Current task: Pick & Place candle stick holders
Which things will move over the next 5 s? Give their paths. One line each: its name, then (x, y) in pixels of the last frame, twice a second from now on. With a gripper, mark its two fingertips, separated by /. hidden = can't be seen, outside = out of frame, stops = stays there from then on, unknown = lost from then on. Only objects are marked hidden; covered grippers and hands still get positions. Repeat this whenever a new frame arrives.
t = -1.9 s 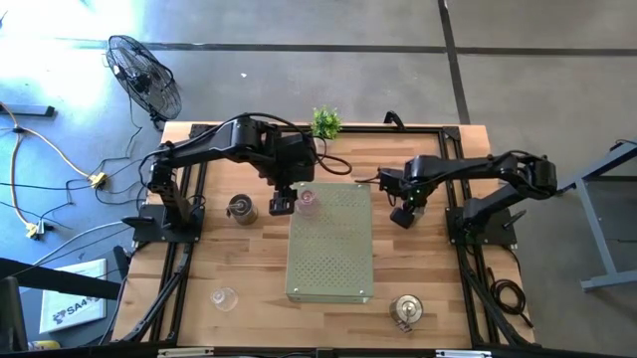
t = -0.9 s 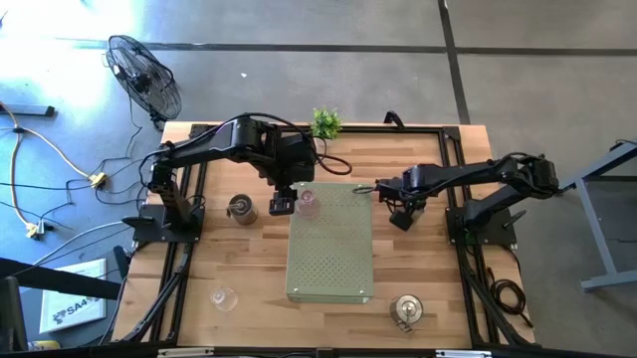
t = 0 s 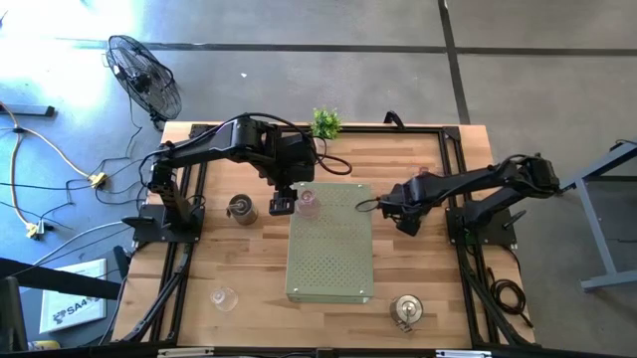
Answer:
robot's left gripper: (297, 182)/(297, 198) (297, 182)/(296, 198) (285, 174)/(284, 191) (278, 170)/(277, 187) (275, 168)/(273, 186) (251, 176)/(249, 193) (242, 184)/(240, 200) stops
robot's right gripper: (413, 214)/(423, 194) (409, 210)/(421, 188) (397, 210)/(407, 186) (387, 213)/(396, 187) (362, 214)/(367, 187) (360, 210)/(365, 184) (355, 219)/(360, 192) (351, 220)/(355, 193) (348, 217)/(352, 191) stops

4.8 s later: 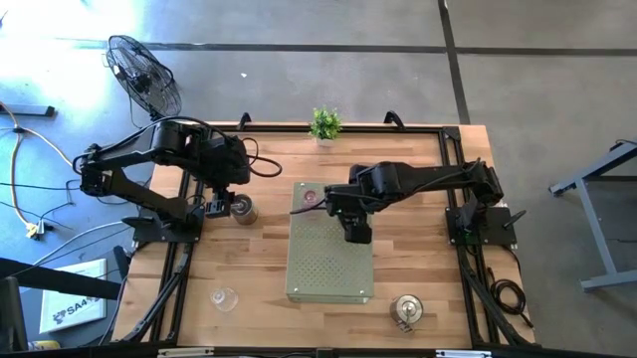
robot's right gripper: (349, 223)/(351, 196) (347, 219)/(350, 193) (345, 219)/(348, 193) (344, 216)/(348, 190) (342, 218)/(344, 191) (341, 221)/(344, 193) (341, 220)/(342, 192) stops

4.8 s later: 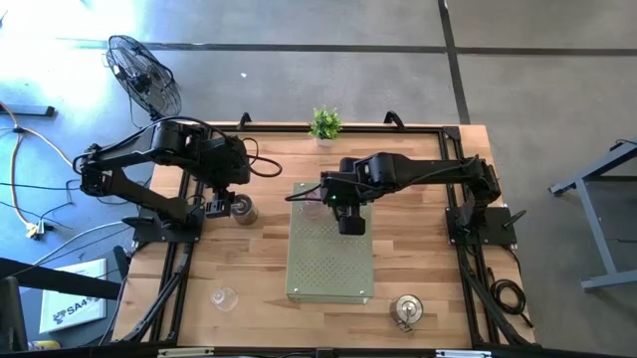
robot's left gripper: (242, 184)/(240, 200) (242, 184)/(241, 200) (250, 183)/(248, 199) (257, 181)/(256, 197) stops
robot's right gripper: (340, 218)/(341, 189) (339, 215)/(338, 183) (377, 170)/(398, 145) (403, 167)/(429, 152) (414, 175)/(439, 166) (409, 181)/(432, 176) (415, 178)/(439, 176) (410, 177)/(433, 175) (409, 173)/(433, 172) stops

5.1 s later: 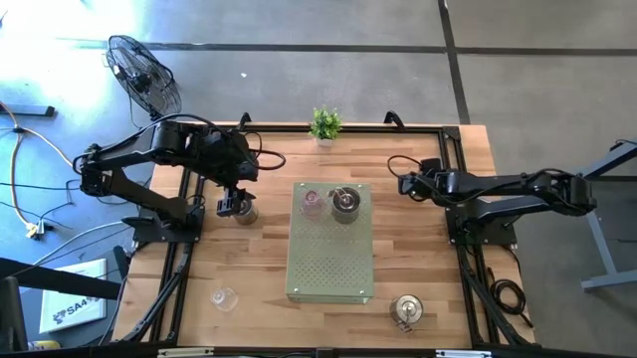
robot's right gripper: (413, 173)/(427, 172) (416, 171)/(416, 171) (414, 173)/(414, 173) (403, 162)/(406, 161) (379, 161)/(381, 160) (379, 158)/(382, 156) (376, 155)/(393, 149) (391, 144)/(412, 141) (393, 142)/(415, 142) (393, 140)/(414, 140) (393, 135)/(415, 135)

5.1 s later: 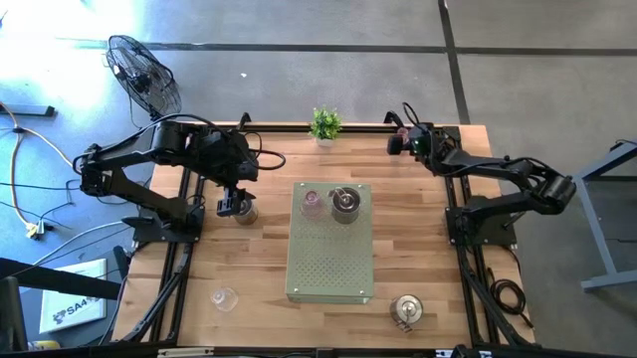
robot's right gripper: (394, 134)/(415, 135) (388, 135)/(409, 134) (390, 135)/(411, 136) (390, 136)/(407, 136) (391, 137)/(401, 137) (392, 138)/(392, 138) (393, 140)/(393, 140) (384, 152)/(384, 152) (385, 144)/(391, 142) (377, 147)/(386, 143) (371, 154)/(378, 150)

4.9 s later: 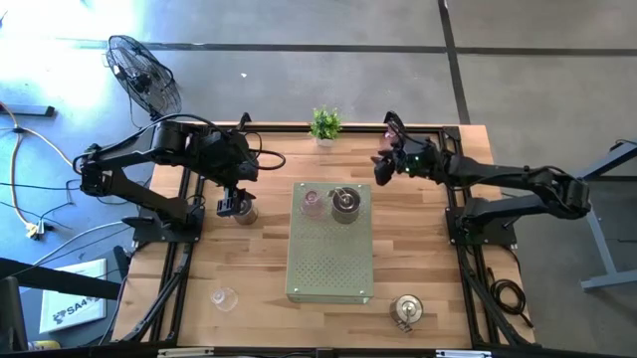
robot's right gripper: (370, 156)/(377, 151) (369, 151)/(376, 147) (367, 146)/(380, 138) (369, 140)/(387, 137) (377, 137)/(398, 131) (382, 137)/(404, 136) (383, 135)/(405, 135) (385, 132)/(407, 132) (387, 131)/(406, 131) (384, 132)/(400, 133) (383, 130)/(396, 131)

